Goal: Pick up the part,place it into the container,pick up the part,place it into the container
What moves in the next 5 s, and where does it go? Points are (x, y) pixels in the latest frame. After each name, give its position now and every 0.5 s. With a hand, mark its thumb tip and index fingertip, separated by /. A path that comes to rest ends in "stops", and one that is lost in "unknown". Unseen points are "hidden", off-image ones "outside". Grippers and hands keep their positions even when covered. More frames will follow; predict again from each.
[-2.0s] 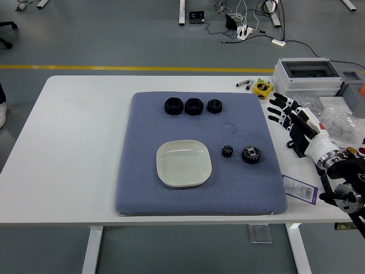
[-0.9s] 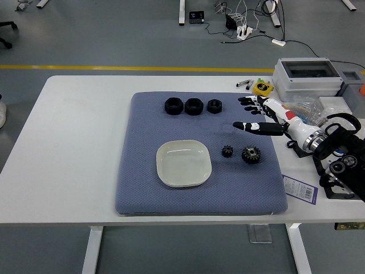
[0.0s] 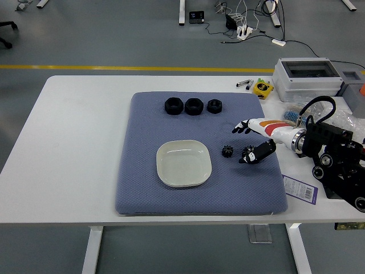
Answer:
large black gear: (251, 155) (251, 155) (251, 155) (251, 156) (251, 157) (237, 148) (205, 149) (193, 164) (190, 165) stops
white and black robot hand: (239, 162)/(232, 132) (243, 170)/(236, 143) (248, 165)/(244, 145) (250, 167)/(248, 147) (250, 167)/(247, 148) (235, 158)/(233, 139) (205, 160)/(200, 140) (194, 176)/(184, 152) (200, 171)/(185, 137) (225, 155)/(218, 124) (225, 164)/(221, 138)

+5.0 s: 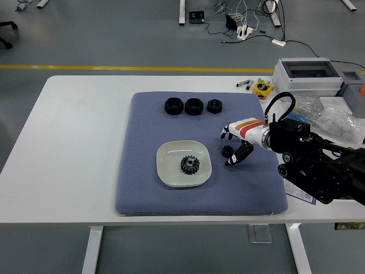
small black gear: (228, 151) (228, 150) (227, 150) (218, 143) (192, 148) (185, 155) stops
white and black robot hand: (225, 164)/(221, 138) (228, 155)/(224, 146) (227, 155)/(223, 145) (217, 149)/(213, 140) (193, 155)/(186, 143) (188, 165)/(180, 141) (198, 147)/(193, 119) (220, 105)/(226, 86) (241, 79)/(240, 80) (294, 55)/(269, 70) (317, 70)/(284, 82)

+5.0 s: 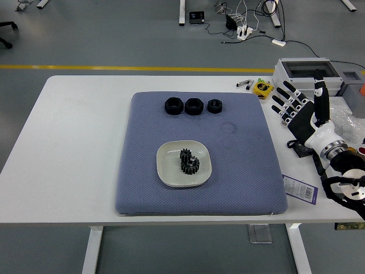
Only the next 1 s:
white and black robot hand: (317, 70)/(284, 82) (312, 107)/(283, 113) (310, 113)/(283, 114)

